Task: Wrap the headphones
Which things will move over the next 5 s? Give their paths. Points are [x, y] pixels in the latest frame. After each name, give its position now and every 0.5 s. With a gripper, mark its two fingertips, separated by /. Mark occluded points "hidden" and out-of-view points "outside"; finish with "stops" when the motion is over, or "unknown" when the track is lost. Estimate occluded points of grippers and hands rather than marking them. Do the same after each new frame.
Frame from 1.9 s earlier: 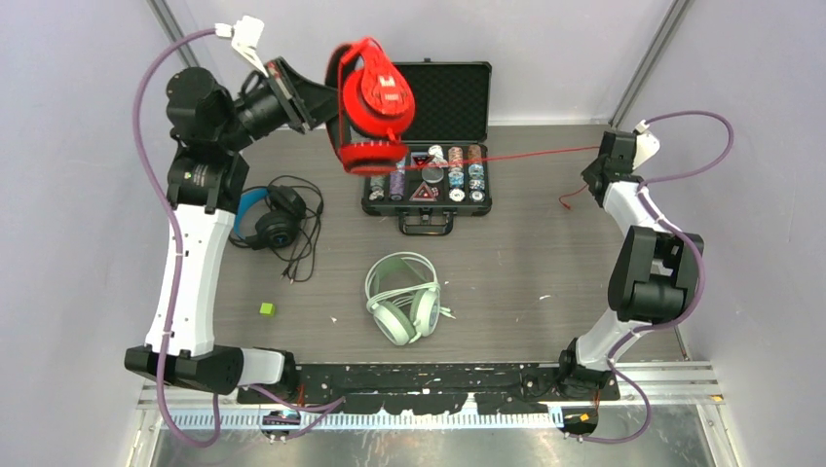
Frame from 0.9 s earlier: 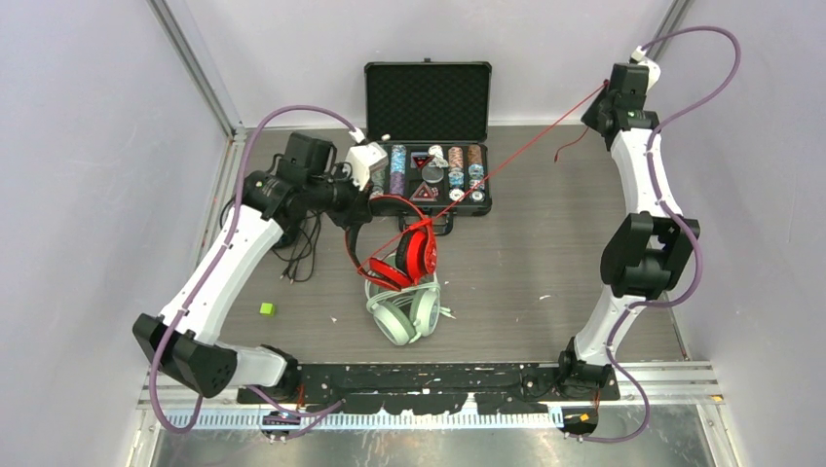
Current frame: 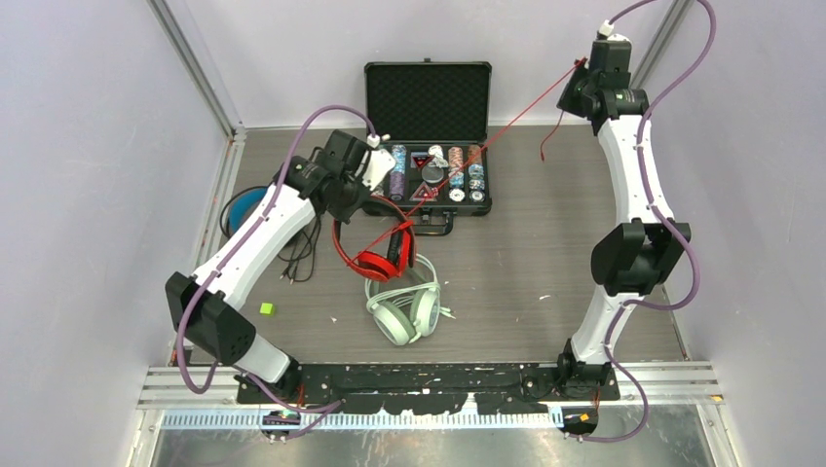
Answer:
red headphones: [377, 241] [370, 223] [368, 202] [360, 190] [354, 180] [351, 162] [350, 140] [353, 120] [349, 116] [348, 106] [344, 103]
robot's left gripper: [343, 210]/[346, 212] [333, 196]/[335, 198] [324, 180]/[327, 181] [318, 177]/[321, 178] [307, 175]/[310, 175] [299, 159]/[302, 158] [306, 155]/[309, 153] [314, 136]/[317, 134] [314, 136]/[316, 134] [318, 127]/[319, 125] [329, 117]/[330, 115]
robot's right gripper: [564, 101]/[564, 102] [540, 96]/[540, 96] [517, 94]/[517, 94] [466, 104]/[466, 104] [389, 147]/[390, 147] [347, 211]/[347, 211] [361, 248]/[361, 248] [366, 240]/[366, 240] [382, 233]/[382, 233] [395, 218]/[396, 218] [410, 192]/[410, 192]

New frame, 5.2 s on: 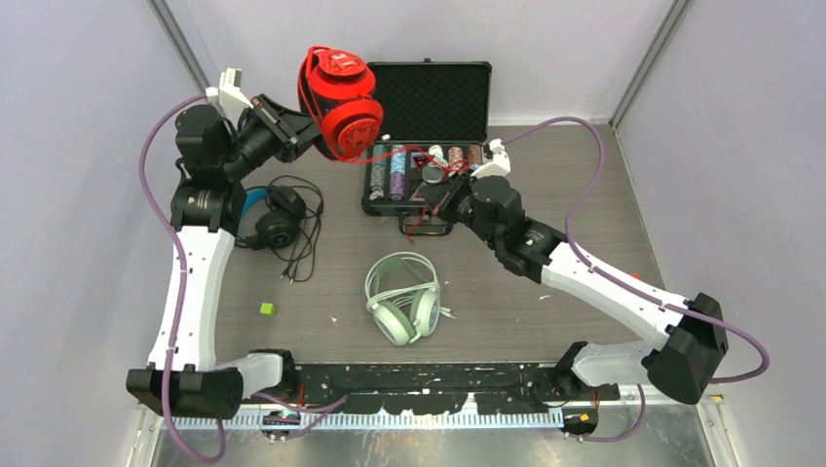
red headphones: [339, 103] [336, 99] [336, 96] [358, 151] [391, 219] [390, 241] [378, 236] [374, 216] [371, 196] [377, 186] [383, 177]
robot's left gripper: [330, 122]/[331, 120] [334, 113]/[335, 111] [333, 104]/[334, 102] [347, 145]/[348, 145] [369, 203]/[371, 204] [361, 212]/[363, 214] [345, 205]/[347, 207] [330, 194]/[333, 196] [327, 185]/[330, 186] stops
robot's right gripper: [421, 192]/[422, 192] [432, 207]/[432, 207] [438, 213]/[438, 213] [462, 182]/[463, 182] [479, 159]/[479, 159] [477, 160]/[477, 160] [464, 172]/[464, 172] [423, 193]/[423, 193] [385, 208]/[385, 209] [418, 196]/[418, 196] [389, 211]/[389, 211]

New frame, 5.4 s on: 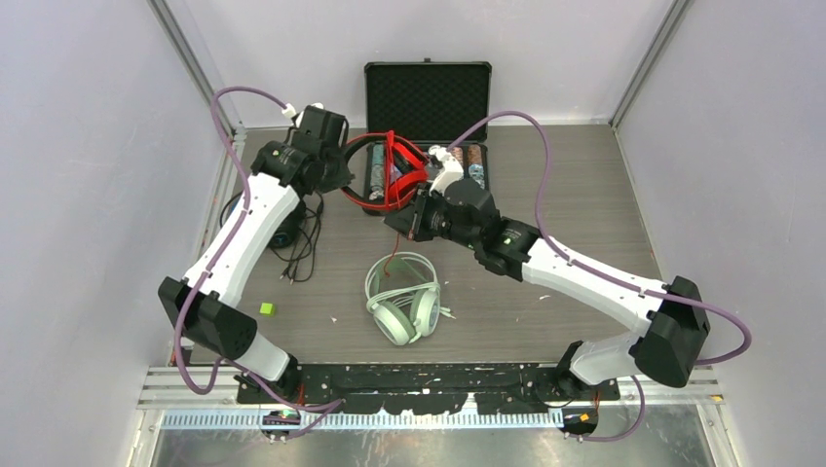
red headphones: [387, 170] [390, 156] [391, 151] [403, 163] [408, 170] [408, 171] [411, 167] [417, 188] [424, 216] [450, 220] [477, 223]
robot's left gripper: [340, 181]/[343, 179] [349, 174]/[352, 172] [351, 170]/[354, 168] [372, 183]/[374, 182] [379, 193]/[381, 192] [374, 191]/[376, 190] [375, 185]/[377, 184] [386, 194]/[389, 193] [406, 205]/[408, 206] [438, 216]/[439, 217] [465, 214]/[467, 215]
robot's right gripper: [386, 222]/[387, 222] [387, 211]/[388, 211] [392, 215]/[393, 214] [403, 208]/[404, 208] [409, 221]/[413, 218] [412, 240]/[420, 238] [424, 248]/[424, 248] [427, 229]/[427, 229] [442, 243]/[442, 242] [476, 241]/[476, 241] [509, 236]/[509, 236]

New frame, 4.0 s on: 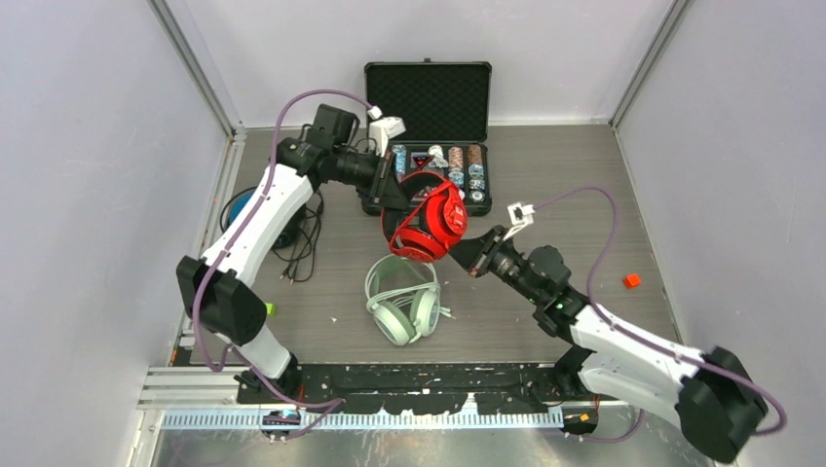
red headphones: [425, 218] [452, 220] [479, 223] [496, 226] [496, 229] [496, 232] [496, 233] [496, 233] [496, 235] [498, 245] [498, 256]
robot's left gripper: [407, 205]/[409, 206] [440, 216]/[441, 217] [465, 215]/[467, 215] [473, 220]/[474, 220] [471, 222]/[473, 222] [470, 230]/[472, 230] [466, 240]/[468, 239] [466, 240]/[468, 240] [466, 240]/[468, 240] [465, 243]/[468, 243] [460, 251]/[468, 253]
robot's right gripper: [445, 242]/[445, 242] [477, 241]/[477, 241] [510, 236]/[510, 236] [523, 245]/[523, 245] [524, 250]/[524, 250] [525, 244]/[527, 245] [526, 239]/[532, 244] [525, 239]/[529, 245] [531, 239]/[535, 245] [550, 232]/[553, 240] [557, 209]/[563, 223]

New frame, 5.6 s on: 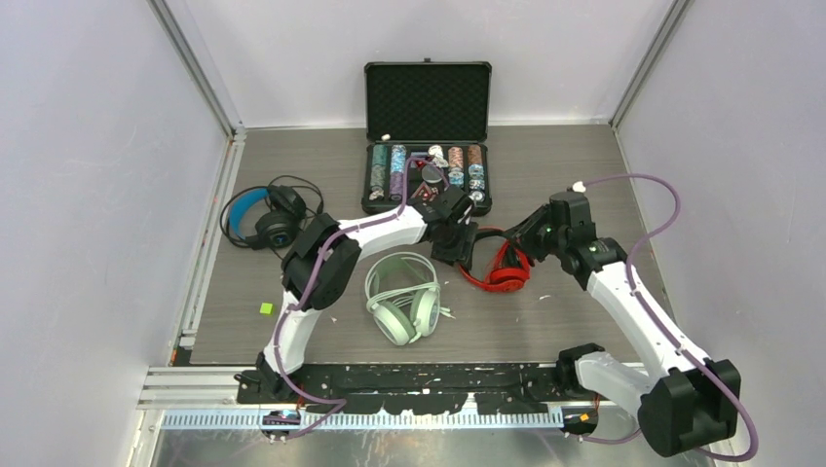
red headphones: [497, 261] [494, 261] [501, 266] [523, 268] stops
black and blue headphones: [267, 217] [267, 217] [267, 217] [267, 217] [267, 217] [267, 217] [267, 217] [267, 217] [272, 208] [307, 176] [342, 144]
robot's left gripper: [452, 263]/[468, 266] [454, 267]/[467, 267] [464, 273]/[473, 271] [471, 275]/[487, 271] [397, 200]/[433, 197] [238, 228]/[262, 198] [243, 202]/[268, 179] [275, 210]/[300, 193] [288, 200]/[299, 193] [308, 145]/[317, 138] [336, 126]/[337, 121]
robot's right gripper: [504, 235]/[509, 240] [477, 249]/[481, 253] [502, 261]/[505, 263] [532, 259]/[535, 261] [523, 227]/[535, 234] [508, 214]/[525, 223] [507, 212]/[525, 220] [506, 211]/[524, 219] [501, 210]/[518, 217] [472, 179]/[486, 186] [430, 134]/[441, 139]

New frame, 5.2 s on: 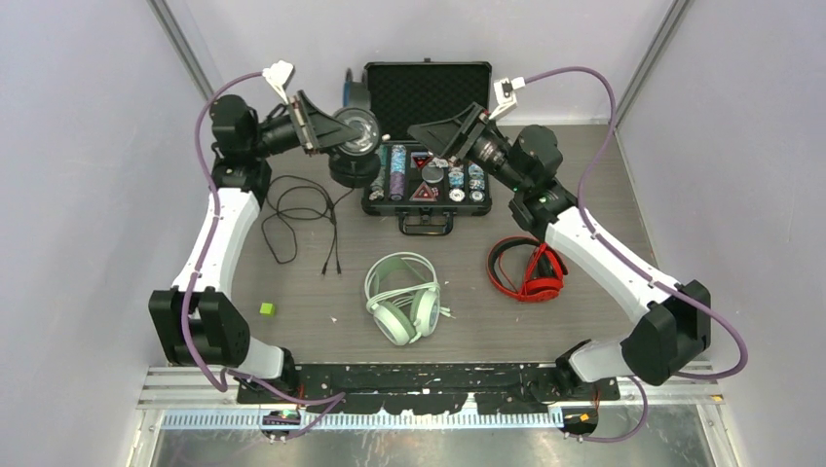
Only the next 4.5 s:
black and blue headphones: [355, 133] [364, 141] [373, 149] [376, 161] [378, 172] [381, 183] [374, 192] [367, 200] [349, 190] [327, 173]
robot's left gripper: [357, 134]/[358, 130] [372, 146]/[372, 146] [379, 159]/[379, 160] [371, 157]/[373, 161] [307, 141]/[336, 156] [312, 140]/[343, 162] [328, 137]/[352, 160] [340, 154]/[341, 155] [308, 160]/[310, 161] [269, 169]/[271, 169]
robot's right gripper: [411, 129]/[422, 132] [395, 124]/[404, 131] [378, 116]/[384, 122] [375, 113]/[375, 115] [377, 124]/[376, 127] [377, 147]/[375, 150] [366, 164]/[364, 167] [361, 159]/[359, 163] [368, 132]/[366, 144] [405, 126]/[413, 134]

